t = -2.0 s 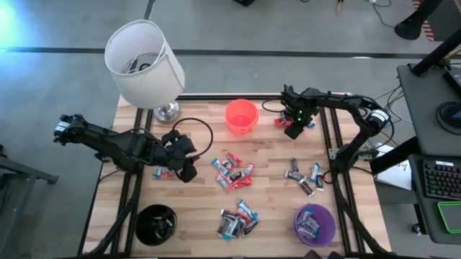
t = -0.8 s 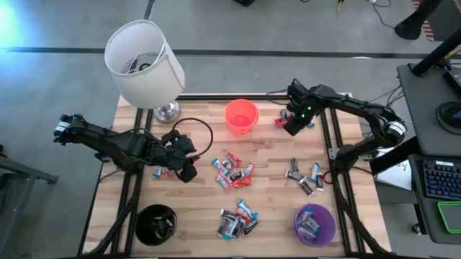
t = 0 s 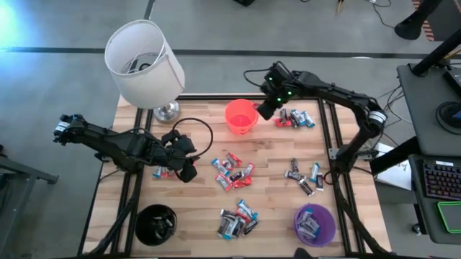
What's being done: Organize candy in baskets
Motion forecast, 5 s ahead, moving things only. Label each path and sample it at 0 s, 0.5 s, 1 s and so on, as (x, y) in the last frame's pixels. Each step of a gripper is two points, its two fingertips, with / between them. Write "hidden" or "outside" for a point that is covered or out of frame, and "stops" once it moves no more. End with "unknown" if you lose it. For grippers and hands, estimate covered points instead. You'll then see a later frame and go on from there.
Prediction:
orange wrapped candy: (259, 106) (246, 110) (242, 116) (242, 121) stops
robot's left gripper: (197, 151)/(199, 157) (190, 151)/(193, 156) (182, 152)/(185, 158) (175, 152)/(178, 158) (166, 159)/(169, 164) (165, 164)/(170, 168) (166, 162)/(170, 166) (170, 163)/(173, 167) stops
robot's right gripper: (262, 110)/(262, 110) (250, 113)/(250, 113) (248, 113)/(248, 112) (244, 112)/(247, 108) (244, 115)/(247, 111) (246, 116)/(249, 113) stops

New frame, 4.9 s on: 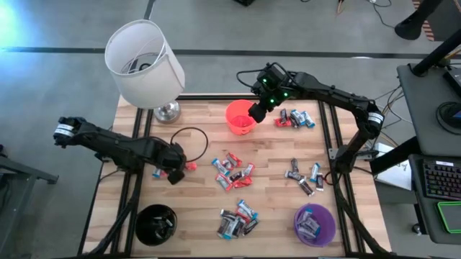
dark wrapped candy bar: hidden hidden (166, 184) (150, 210) hidden hidden hidden hidden hidden (157, 224) (157, 224)
robot's left gripper: (172, 165)/(172, 165) (167, 172)/(167, 172) (161, 190)/(161, 190) (143, 214)/(143, 214) (143, 224)/(143, 224) (144, 222)/(143, 226) (151, 210)/(151, 214) (158, 197)/(159, 201) (160, 187)/(162, 191) stops
robot's right gripper: (249, 115)/(252, 112) (254, 119)/(257, 116) (254, 120)/(258, 117) (252, 126)/(255, 124) (249, 144)/(252, 141) (248, 160)/(251, 155) (249, 173)/(250, 166) (244, 174)/(245, 167) (245, 180)/(245, 173) (244, 187)/(243, 180) (243, 184)/(243, 178)

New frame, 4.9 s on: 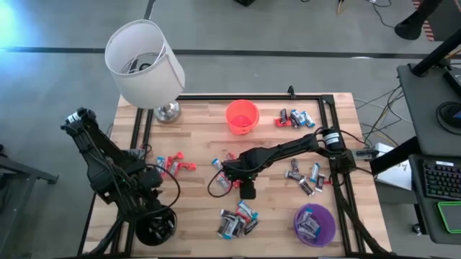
orange bucket: (242, 117) (242, 117) (242, 117) (242, 117) (242, 117) (242, 117) (242, 115) (242, 112) (243, 108) stops
orange wrapped candy: (242, 183) (242, 183) (242, 183) (243, 183) (241, 177) (239, 165) (238, 146) (240, 126) (241, 107) (241, 111) (241, 113)
robot's left gripper: (160, 187)/(162, 191) (160, 187)/(161, 191) (160, 187)/(161, 191) (160, 187)/(161, 191) (159, 186)/(161, 191) (159, 186)/(161, 190) (158, 186)/(160, 190) (159, 186)/(161, 190) (157, 180)/(159, 184) (157, 179)/(161, 187) (161, 176)/(165, 183)
robot's right gripper: (244, 185)/(244, 178) (245, 185)/(245, 179) (246, 186)/(247, 180) (247, 184)/(247, 183) (247, 184)/(247, 184) (244, 166)/(244, 166) (247, 141)/(247, 140) (252, 122)/(252, 122) (243, 105)/(243, 105) (244, 102)/(246, 99) (265, 98)/(267, 93)

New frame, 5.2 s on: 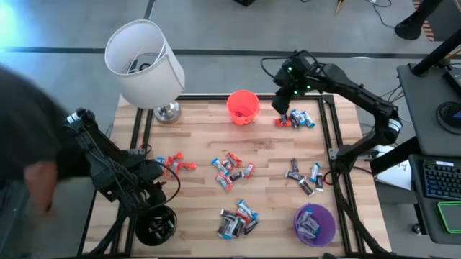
robot's left gripper: (162, 175)/(165, 182) (165, 172)/(168, 178) (165, 172)/(168, 178) (165, 172)/(168, 178) (165, 172)/(169, 178) (166, 169)/(169, 176) (173, 158)/(175, 164) (180, 165)/(181, 170) (185, 167)/(186, 172) (184, 168)/(185, 173) (186, 161)/(187, 167)
robot's right gripper: (273, 100)/(276, 95) (281, 108)/(284, 104) (267, 138)/(267, 133) (256, 155)/(255, 149) (235, 163)/(233, 158) (221, 163)/(220, 157) (224, 163)/(222, 157) (228, 165)/(227, 159) (236, 161)/(236, 155) (251, 145)/(251, 138) (258, 147)/(258, 140)

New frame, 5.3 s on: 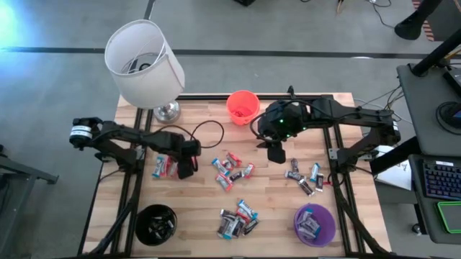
orange twist-wrapped candy: (189, 165) (190, 164) (191, 164) (194, 161) (206, 154) (217, 146) (220, 141) (220, 139) (223, 133) stops
robot's left gripper: (186, 158)/(187, 163) (187, 162)/(188, 167) (188, 165)/(189, 168) (193, 165)/(193, 165) (207, 157)/(207, 157) (215, 145)/(215, 145) (218, 140)/(218, 140) (219, 139)/(219, 139) (223, 133)/(223, 133) (223, 129)/(223, 129) (224, 128)/(224, 128)
robot's right gripper: (258, 147)/(258, 140) (259, 147)/(259, 140) (259, 147)/(259, 140) (259, 147)/(259, 140) (273, 159)/(274, 152) (250, 157)/(250, 151) (231, 151)/(233, 145) (229, 133)/(233, 130) (227, 133)/(231, 130) stops

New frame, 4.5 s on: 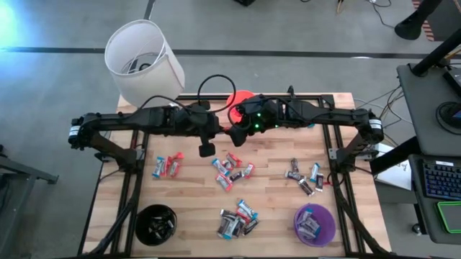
orange twist-wrapped candy: (223, 130) (224, 130) (229, 127) (234, 124) (239, 106) (247, 97) (246, 103) (244, 112) stops
robot's left gripper: (223, 129)/(223, 129) (224, 128)/(224, 128) (220, 128)/(221, 134) (210, 122)/(211, 131) (202, 125)/(203, 134) (195, 127)/(196, 136) stops
robot's right gripper: (227, 133)/(229, 130) (228, 132)/(228, 132) (229, 133)/(229, 133) (237, 127)/(237, 127) (248, 109)/(248, 109) (256, 98)/(256, 98) (250, 104)/(251, 104) (248, 103)/(250, 101) (243, 115)/(244, 112) (242, 142)/(242, 138) (242, 148)/(242, 142)

